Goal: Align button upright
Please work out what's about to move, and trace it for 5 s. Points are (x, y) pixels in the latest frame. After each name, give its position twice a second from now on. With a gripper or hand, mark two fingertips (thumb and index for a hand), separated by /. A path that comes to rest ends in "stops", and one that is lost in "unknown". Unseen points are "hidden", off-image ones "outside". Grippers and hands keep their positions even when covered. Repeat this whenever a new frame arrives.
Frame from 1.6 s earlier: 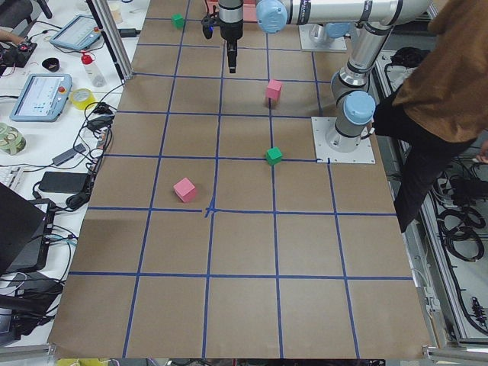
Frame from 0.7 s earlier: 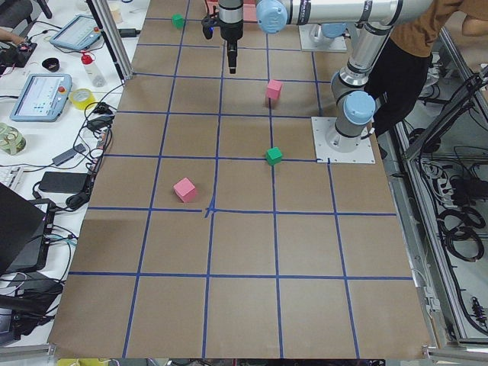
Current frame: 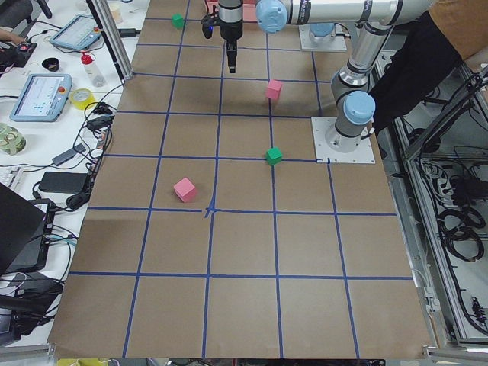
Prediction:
robot's right gripper: outside outside outside (233, 1)/outside (233, 2)/outside (233, 5)/outside (234, 6)/outside (234, 7)/outside (234, 10)/(233, 3) (236, 12)/(234, 6) (235, 10)/(234, 8)

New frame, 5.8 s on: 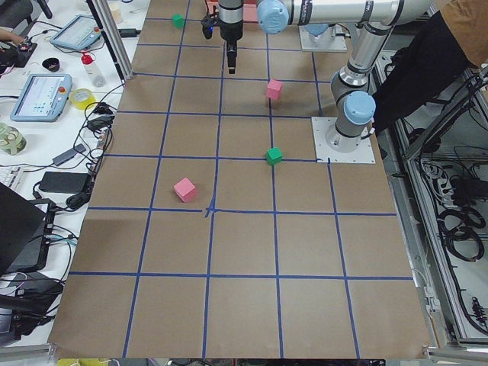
yellow-capped push button: hidden hidden (213, 34) (218, 46) (224, 61) (229, 73) (231, 76) stops
robot's right gripper: outside outside (210, 30)/(211, 27) (220, 59)/(220, 56) (226, 73)/(226, 69) (229, 78)/(229, 74) (232, 80)/(231, 76) (232, 81)/(232, 77) (232, 79)/(231, 71) (225, 52)/(223, 42) (225, 4)/outside

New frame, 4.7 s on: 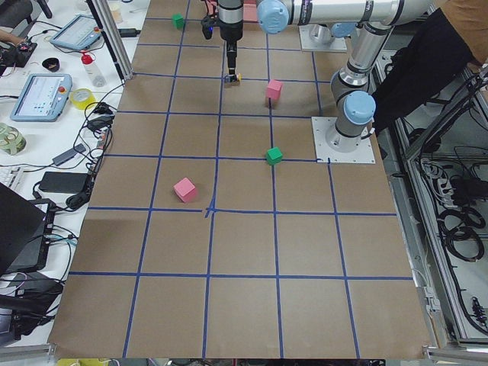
hand on the right: outside outside (425, 43)/(431, 50) (411, 67)/(415, 73) (391, 117)/(395, 124) (424, 199)/(429, 207) outside outside outside outside outside
robot's left gripper: (232, 75)/(232, 60) (232, 77)/(232, 62) (231, 78)/(231, 63) (230, 78)/(231, 63) (235, 74)/(235, 58) (234, 77)/(233, 62) (237, 82)/(234, 68) (238, 85)/(236, 73) (239, 86)/(236, 74) (239, 84)/(237, 76) (240, 77)/(237, 71)
robot's right gripper: (224, 35)/(222, 24) outside outside stops

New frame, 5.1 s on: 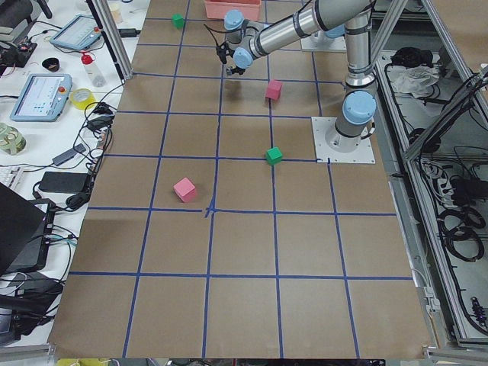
robot's left gripper: (240, 75)/(238, 69) (247, 67)/(243, 62) (241, 59)/(235, 56) (240, 61)/(233, 58) (240, 62)/(233, 60) (240, 64)/(233, 62) (240, 65)/(233, 64) (241, 67)/(232, 66) (239, 65)/(223, 65) (227, 65)/(208, 62) (212, 81)/(198, 68)

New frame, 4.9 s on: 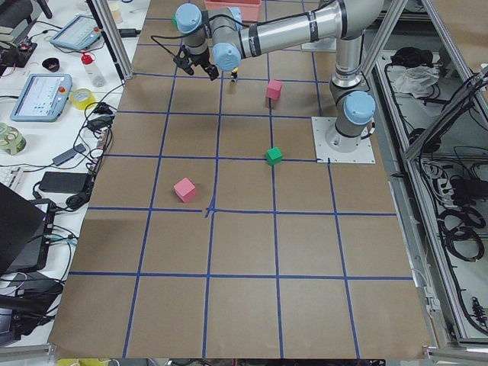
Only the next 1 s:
robot's left gripper: (213, 79)/(198, 67) (206, 79)/(201, 63) (208, 72)/(209, 56)

